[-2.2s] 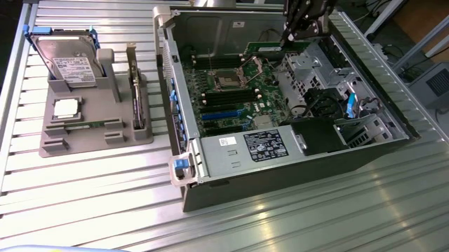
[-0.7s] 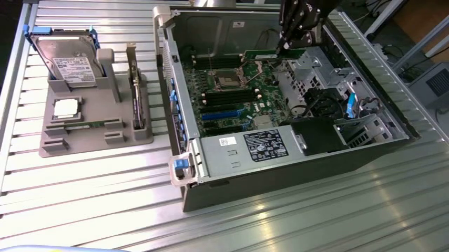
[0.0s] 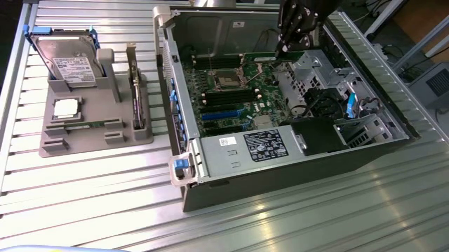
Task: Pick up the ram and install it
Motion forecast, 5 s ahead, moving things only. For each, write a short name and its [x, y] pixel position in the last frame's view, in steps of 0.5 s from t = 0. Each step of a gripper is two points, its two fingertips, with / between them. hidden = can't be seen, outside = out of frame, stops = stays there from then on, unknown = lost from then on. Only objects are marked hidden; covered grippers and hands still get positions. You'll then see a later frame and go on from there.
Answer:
green RAM stick: [273, 57] [272, 58] [271, 60] [270, 61] [269, 63] [268, 65] [267, 66] [266, 68] [265, 69] [264, 71] [263, 72]
black robot gripper: [276, 56]/[276, 52] [275, 57]/[276, 53] [275, 59]/[275, 55] [274, 61]/[274, 56] [272, 62]/[273, 58] [272, 64]/[272, 60] [271, 66]/[271, 62] [270, 67]/[270, 63] [269, 69]/[269, 64] [268, 70]/[268, 66] [267, 72]/[267, 68]

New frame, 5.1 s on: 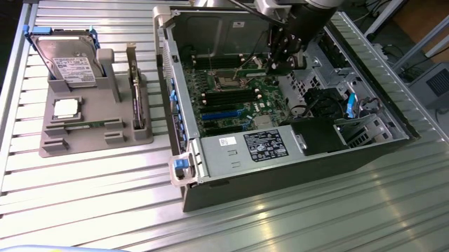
green RAM stick: [263, 73] [262, 74] [261, 75] [260, 76] [259, 78] [258, 79] [258, 80] [257, 81] [256, 82] stops
black robot gripper: [267, 72]/[267, 68] [266, 73]/[267, 69] [265, 75]/[266, 70] [264, 76]/[265, 72] [263, 77]/[264, 73] [263, 78]/[263, 74] [262, 79]/[262, 75] [261, 80]/[262, 76] [261, 82]/[261, 77] stops

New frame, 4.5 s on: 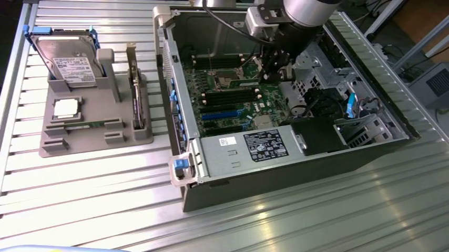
green RAM stick: [255, 83] [255, 85] [254, 86] [254, 86] [253, 87] [252, 88] [252, 89] [251, 90] stops
black robot gripper: [260, 83]/[260, 78] [259, 83]/[260, 80] [259, 84]/[259, 81] [258, 86]/[259, 81] [258, 87]/[258, 82] [257, 87]/[257, 83] [256, 88]/[257, 84] [256, 89]/[256, 85] stops

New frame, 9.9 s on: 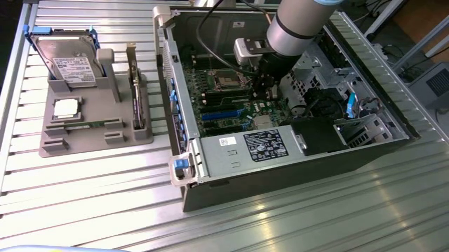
green RAM stick: [246, 99] [246, 99] [245, 99] [243, 97] [238, 97] [234, 97] stops
black robot gripper: [250, 99]/[251, 94] [250, 99]/[251, 94] [250, 98]/[251, 94] [248, 96]/[249, 92] [243, 95]/[244, 92] [239, 95]/[239, 92] stops

